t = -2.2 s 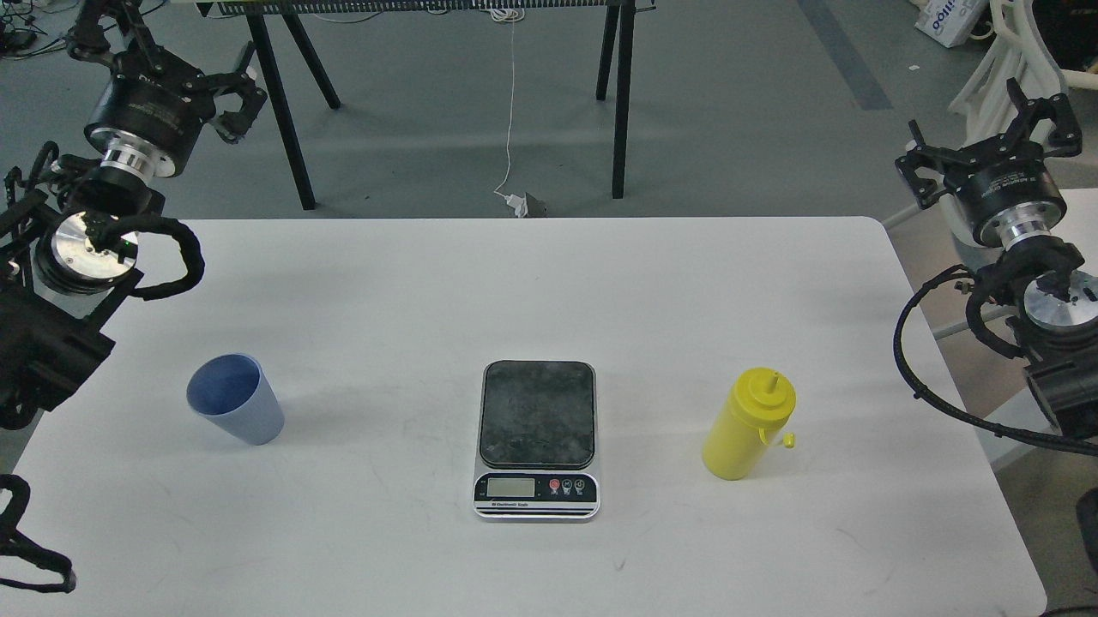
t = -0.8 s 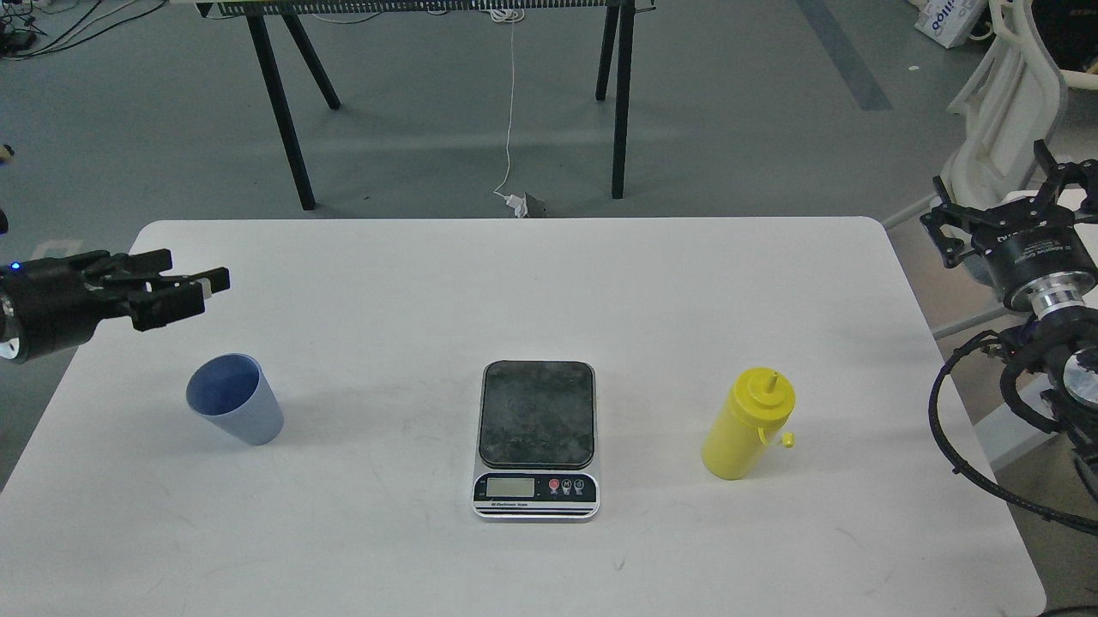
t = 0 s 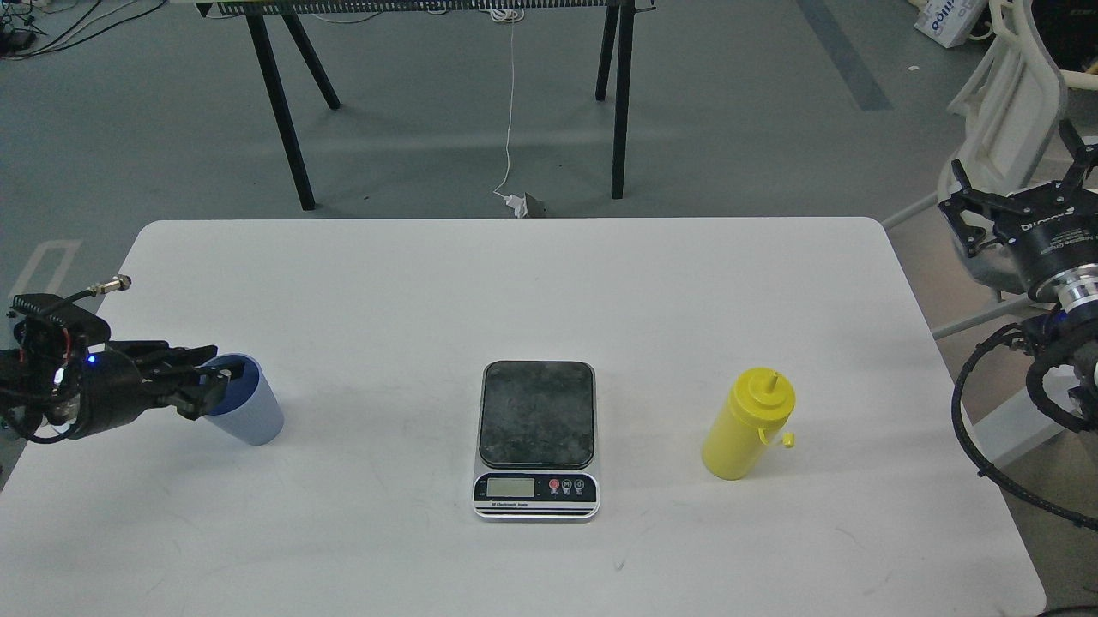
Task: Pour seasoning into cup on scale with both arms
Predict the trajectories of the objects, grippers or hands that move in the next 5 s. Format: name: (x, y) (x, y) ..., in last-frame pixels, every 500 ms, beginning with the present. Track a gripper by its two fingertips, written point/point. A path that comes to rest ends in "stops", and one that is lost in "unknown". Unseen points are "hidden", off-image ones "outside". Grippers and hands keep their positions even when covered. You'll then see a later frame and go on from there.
blue plastic cup: (240, 399) (325, 348) (454, 338) (556, 392) (541, 384) (532, 379) stops
yellow squeeze bottle: (748, 423) (748, 423) (748, 423) (748, 423) (748, 423) (748, 423) (748, 423) (748, 423) (748, 422) (748, 418) (756, 388)
robot's left gripper: (234, 364)/(226, 359) (250, 314)/(247, 313) (496, 320)/(494, 316) (548, 358)/(545, 353) (542, 361)/(523, 332) (609, 165)/(564, 179) outside outside/(345, 7) outside/(327, 15) outside/(304, 5) outside/(303, 3)
robot's right gripper: (1064, 122)/(963, 157) (1068, 131)/(967, 165) outside/(1062, 185) outside outside outside (1036, 401)/(950, 440) (849, 455)/(775, 493) (786, 417)/(714, 447) (788, 401)/(720, 425) (754, 361)/(719, 373)

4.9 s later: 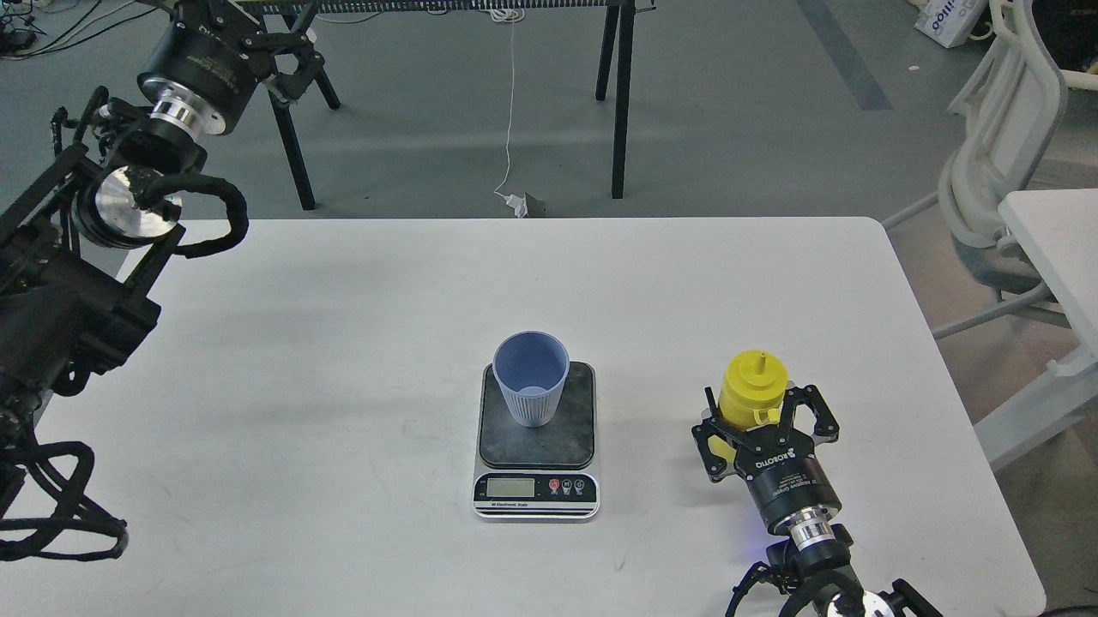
yellow squeeze bottle: (748, 408) (794, 293) (703, 207) (550, 165) (532, 210) (538, 230) (628, 185) (796, 166) (863, 279) (814, 333) (807, 366)
robot's left gripper: outside/(307, 5) outside outside outside outside outside outside outside outside outside outside
robot's right gripper: (759, 367)/(719, 381) (793, 239)/(765, 256) (687, 66)/(677, 89) (494, 188)/(507, 189) (491, 238)/(504, 231) (489, 264)/(502, 256) (590, 176)/(599, 181) (802, 125)/(788, 144) (864, 240)/(841, 250) (818, 294)/(793, 299) (819, 324)/(783, 330)

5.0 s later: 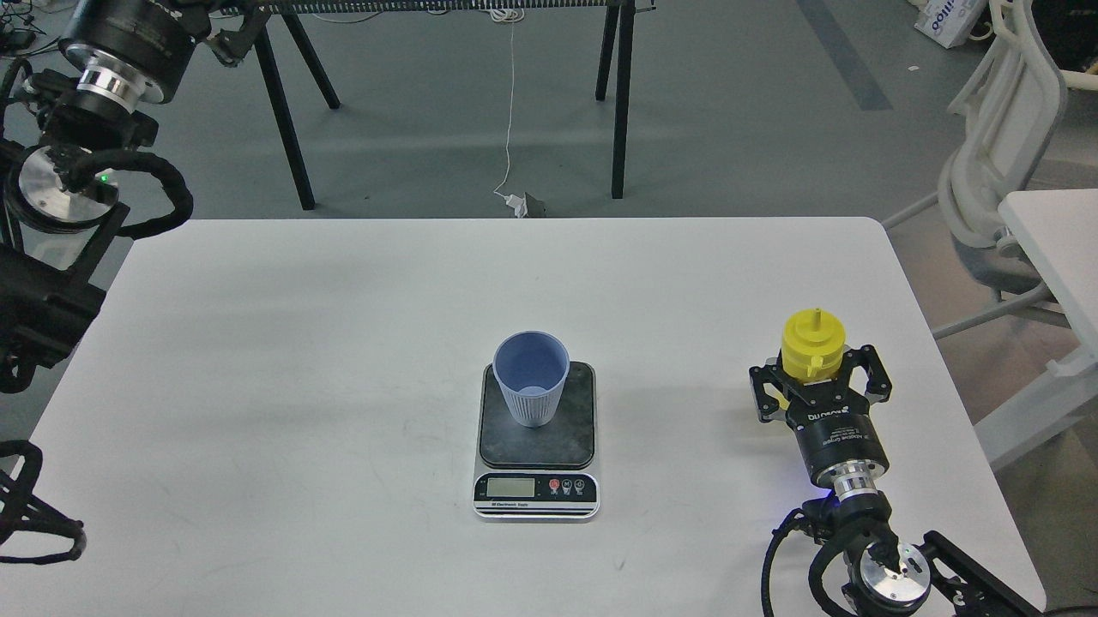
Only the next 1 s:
yellow squeeze bottle: (806, 367) (808, 384) (835, 389)
robot's right gripper: (819, 325)/(783, 332) (842, 351)/(770, 364) (907, 413)/(828, 427)

